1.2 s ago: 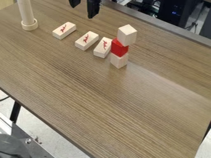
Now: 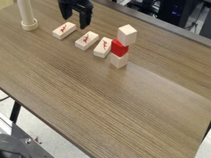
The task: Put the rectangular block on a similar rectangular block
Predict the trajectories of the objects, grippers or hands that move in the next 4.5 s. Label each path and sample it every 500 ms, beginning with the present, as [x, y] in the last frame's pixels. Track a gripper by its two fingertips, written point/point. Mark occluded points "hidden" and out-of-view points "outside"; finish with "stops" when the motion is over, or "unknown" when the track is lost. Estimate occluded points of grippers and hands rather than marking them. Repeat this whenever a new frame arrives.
rectangular wooden block with red logo: [64, 30] [64, 30] [64, 30] [64, 30] [65, 31] [67, 24] [76, 21] [84, 28] [85, 32] [86, 35]
black robot gripper: [66, 19]/[83, 29] [60, 18]/[77, 27] [57, 19]/[73, 27] [56, 23]/[72, 31] [57, 30]/[70, 37] [61, 23]/[72, 29] [70, 19]/[81, 26] [77, 25]/[89, 32] [78, 30]/[91, 37] [79, 34]/[92, 41]

